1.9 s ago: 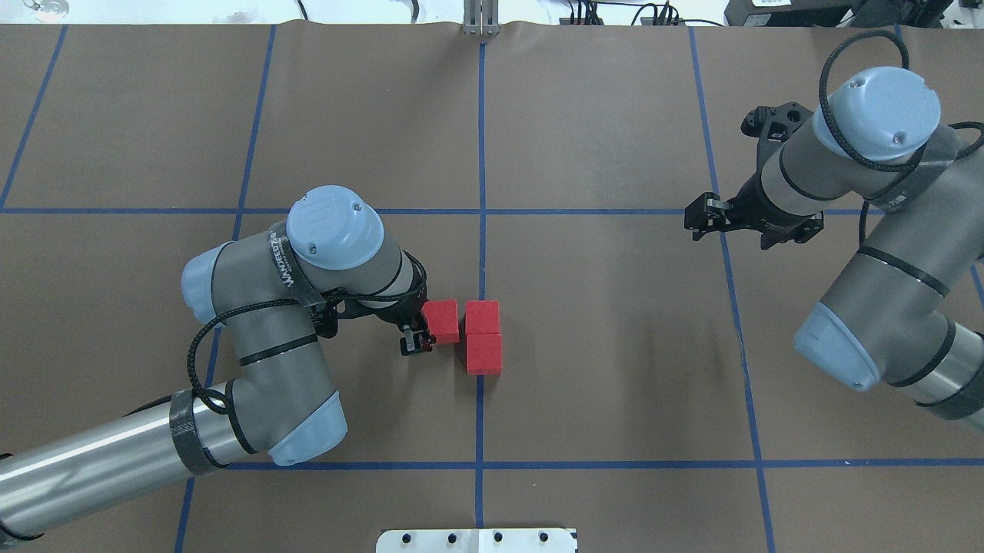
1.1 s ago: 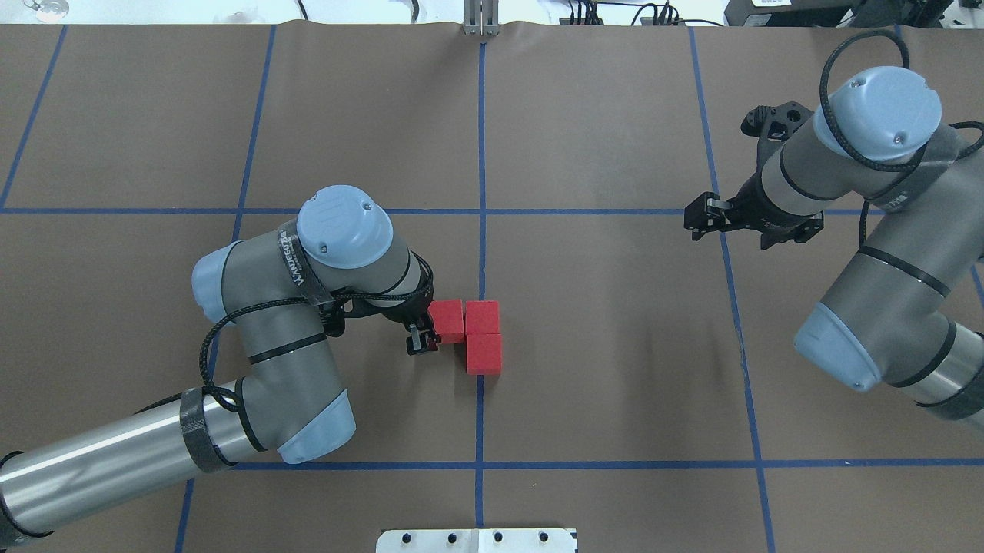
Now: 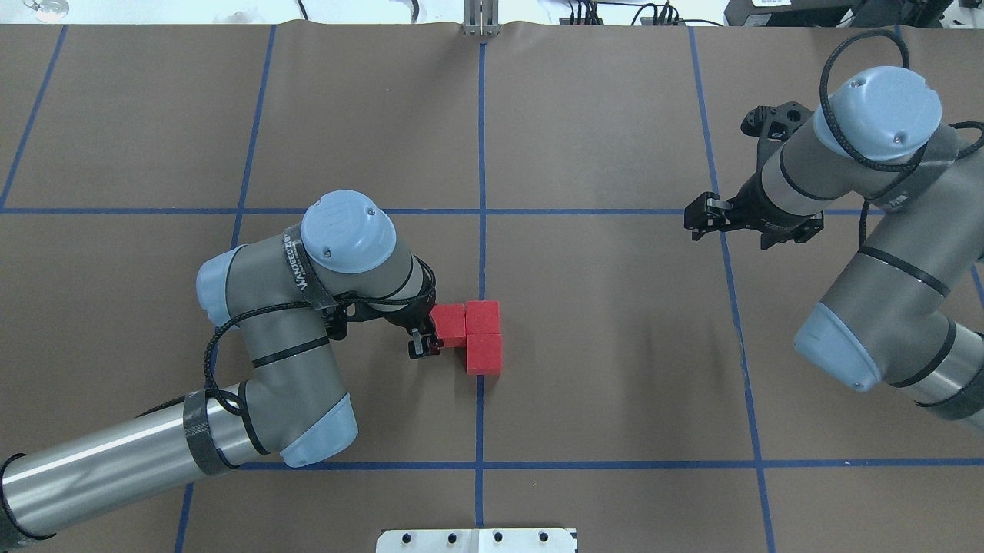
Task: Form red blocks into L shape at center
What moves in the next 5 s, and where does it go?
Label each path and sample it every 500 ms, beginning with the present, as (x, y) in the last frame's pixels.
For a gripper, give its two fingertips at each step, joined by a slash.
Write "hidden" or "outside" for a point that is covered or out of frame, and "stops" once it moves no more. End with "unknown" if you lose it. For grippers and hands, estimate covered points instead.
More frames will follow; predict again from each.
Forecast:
robot's left gripper: (439, 345)/(435, 313) (439, 345)/(435, 313) (439, 345)/(435, 313) (439, 344)/(436, 312) (439, 344)/(435, 312) (439, 343)/(435, 311) (444, 351)/(438, 300) (445, 349)/(439, 294) (391, 366)/(395, 306) (227, 378)/(265, 322) (55, 320)/(116, 287)
robot's right gripper: (698, 234)/(761, 242) (698, 234)/(761, 242) (698, 234)/(761, 242) (698, 234)/(761, 242) (698, 234)/(761, 242) (698, 234)/(761, 242) (698, 235)/(760, 242) (697, 235)/(760, 242) (701, 230)/(764, 237) (751, 204)/(815, 212) (869, 186)/(934, 188)

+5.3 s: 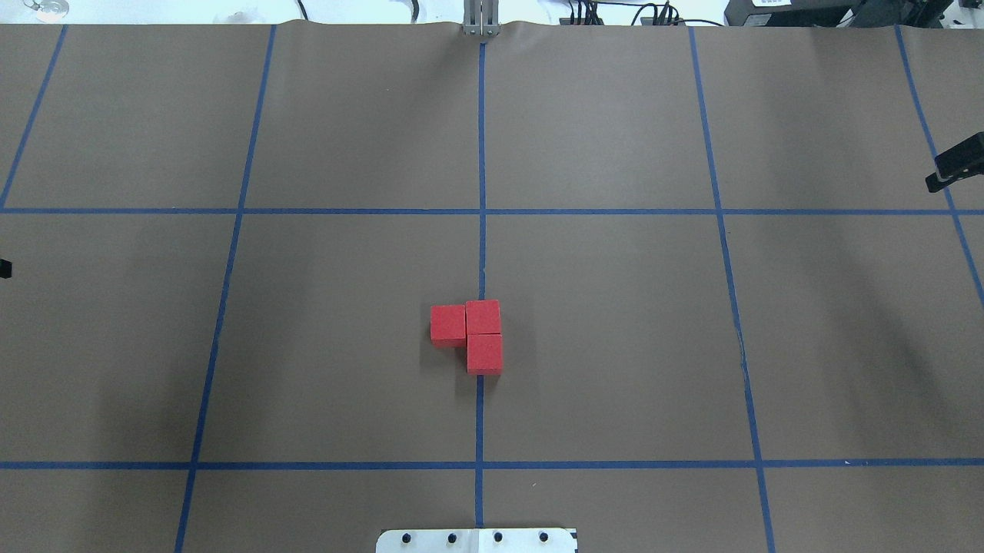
robot's left gripper: outside/(6, 274) outside outside outside outside outside outside outside outside outside outside
robot's right gripper: (935, 184)/outside outside outside outside outside outside outside outside outside stops

